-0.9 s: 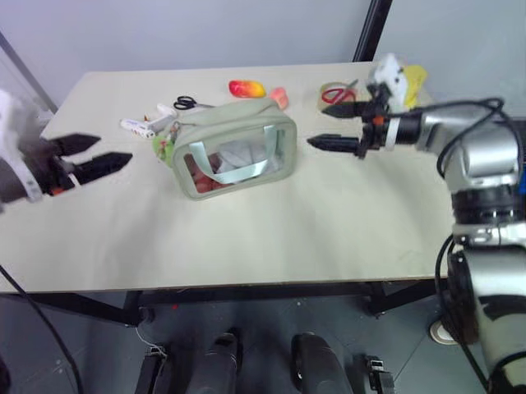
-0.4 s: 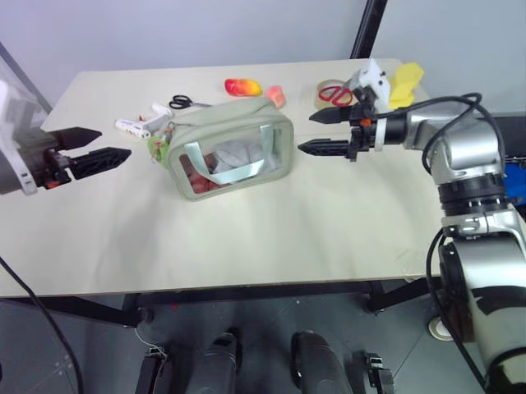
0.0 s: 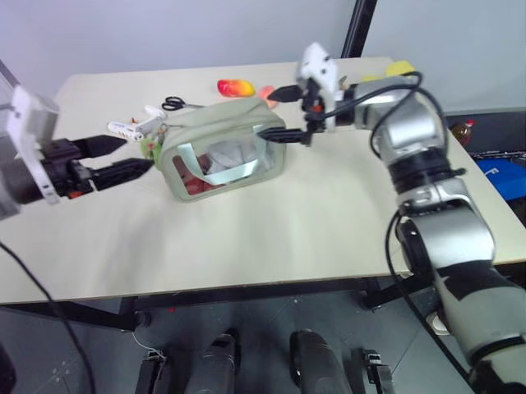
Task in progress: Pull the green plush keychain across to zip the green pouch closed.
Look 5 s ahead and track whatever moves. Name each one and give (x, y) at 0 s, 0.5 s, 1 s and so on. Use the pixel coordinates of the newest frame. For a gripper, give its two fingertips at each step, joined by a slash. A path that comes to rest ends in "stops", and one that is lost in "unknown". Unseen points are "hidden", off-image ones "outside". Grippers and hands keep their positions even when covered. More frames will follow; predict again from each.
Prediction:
green pouch with clear window: (222, 149) (222, 152) (228, 165) (213, 170) (209, 179) (209, 179) (211, 181) (211, 181) (209, 181) stops
green plush keychain: (152, 149) (151, 150) (160, 156) (142, 155) (140, 159) (139, 160) (140, 161) (137, 160) (126, 157) (169, 141) (196, 138)
left gripper: (127, 141)/(155, 162) (131, 148)/(164, 167) (117, 145)/(151, 163) (127, 143)/(159, 161) (122, 144)/(153, 161) (91, 148)/(117, 157) (109, 164)/(114, 164) (139, 164)/(143, 166) (120, 145)/(123, 148) (171, 143)/(176, 147) (191, 141)/(202, 157)
right gripper: (266, 98)/(256, 134) (246, 126)/(242, 143) (260, 156)/(254, 167) (239, 161)/(232, 175) (237, 155)/(233, 181) (261, 148)/(258, 181) (257, 172)/(252, 182) (257, 176)/(252, 186) (255, 174)/(250, 184) (252, 172)/(247, 182) (251, 170)/(246, 180)

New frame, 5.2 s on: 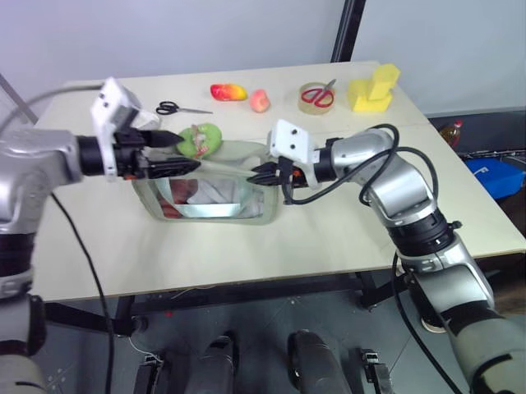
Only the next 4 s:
green pouch with clear window: (206, 181) (206, 181) (207, 181) (208, 181) (210, 180) (213, 179) (216, 178) (221, 179) (221, 178)
green plush keychain: (199, 140) (199, 140) (199, 140) (199, 140) (205, 135) (221, 122) (264, 112) (313, 168) (298, 192)
left gripper: (185, 139)/(201, 163) (125, 163)/(150, 189) (139, 163)/(152, 174) (144, 171)/(150, 176) (147, 172)/(152, 177) (150, 172)/(155, 177) (153, 172)/(158, 177) (159, 173)/(164, 178) (159, 172)/(164, 177)
right gripper: (251, 170)/(246, 180) (251, 170)/(246, 180) (249, 171)/(244, 180) (244, 137)/(235, 155) (235, 91)/(223, 117) (234, 99)/(228, 113) (268, 103)/(265, 109) (317, 164)/(315, 169) (298, 186)/(297, 190)

